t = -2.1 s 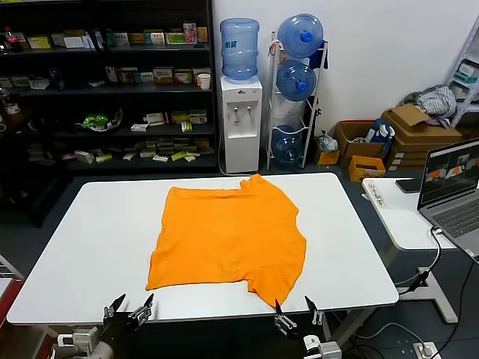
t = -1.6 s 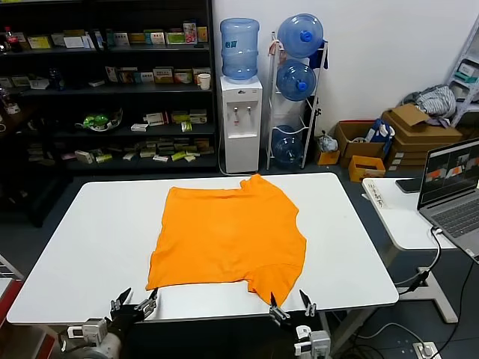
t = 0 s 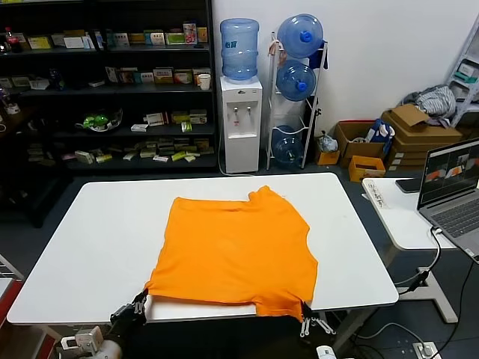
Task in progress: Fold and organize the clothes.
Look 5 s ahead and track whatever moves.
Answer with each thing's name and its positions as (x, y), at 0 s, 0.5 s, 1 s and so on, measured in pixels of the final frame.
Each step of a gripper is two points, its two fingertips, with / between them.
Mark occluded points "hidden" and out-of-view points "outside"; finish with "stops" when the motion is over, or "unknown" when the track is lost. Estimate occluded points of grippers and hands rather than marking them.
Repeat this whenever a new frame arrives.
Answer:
orange T-shirt: (237, 253) (238, 241) (237, 233) (237, 234) (237, 234) (237, 236) (238, 241) (239, 262) stops
robot's left gripper: (146, 285)/(148, 285) (157, 245)/(159, 244) (160, 224)/(166, 223) (146, 252)/(168, 250) (139, 260)/(164, 257) (153, 263)/(163, 262) (156, 266)/(158, 266) (150, 295)/(152, 295) (142, 255)/(158, 253) (151, 222)/(174, 218) (162, 224)/(181, 222)
robot's right gripper: (308, 296)/(306, 296) (303, 246)/(301, 246) (298, 234)/(288, 234) (326, 255)/(300, 257) (322, 263)/(299, 265) (317, 266)/(310, 267) (322, 275)/(320, 275) (336, 298)/(331, 298) (331, 232)/(311, 233) (293, 208)/(271, 208) (279, 209)/(265, 210)

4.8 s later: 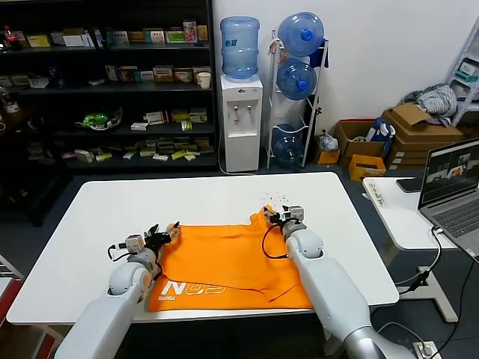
orange T-shirt: (239, 264) (239, 263) (239, 262) (239, 266) (239, 276) (241, 279) (241, 279) (241, 279) (239, 279) (196, 277) (175, 275)
robot's left gripper: (157, 222)/(179, 219) (167, 225)/(177, 224) (173, 219)/(174, 218) (165, 222)/(167, 222) (166, 240)/(167, 240) (157, 258)/(169, 259) (149, 271)/(174, 269) (158, 272)/(172, 270) (165, 268)/(168, 267) (127, 265)/(129, 265) (59, 257)/(61, 256)
robot's right gripper: (284, 207)/(265, 208) (272, 212)/(267, 213) (270, 205)/(268, 205) (286, 217)/(284, 218) (301, 248)/(299, 248) (324, 264)/(310, 265) (348, 267)/(318, 268) (351, 270)/(321, 270) (350, 265)/(320, 266) (360, 262)/(330, 262) (363, 263)/(332, 262)

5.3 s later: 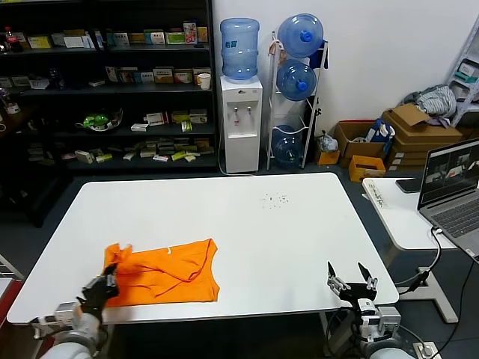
orange T-shirt: (162, 274) (169, 273) (176, 273) (176, 273) (176, 273) (176, 273) (177, 271) (133, 268) (112, 266) (193, 262) (215, 270)
robot's left gripper: (104, 257)/(107, 257) (176, 251)/(178, 250) (183, 255)/(195, 253) (120, 262)/(147, 258) (119, 273)/(143, 271) (134, 270)/(143, 269) (139, 261)/(141, 261) (91, 238)/(93, 238) (87, 237)/(89, 237) (215, 240)/(217, 240) (242, 241)/(259, 240)
robot's right gripper: (362, 263)/(331, 262) (360, 266)/(329, 265) (356, 264)/(325, 262) (355, 262)/(325, 261) (360, 265)/(329, 263) (363, 265)/(332, 263) (364, 264)/(333, 262) (360, 256)/(330, 254) (362, 254)/(332, 253) (370, 250)/(339, 247) (369, 247)/(339, 245)

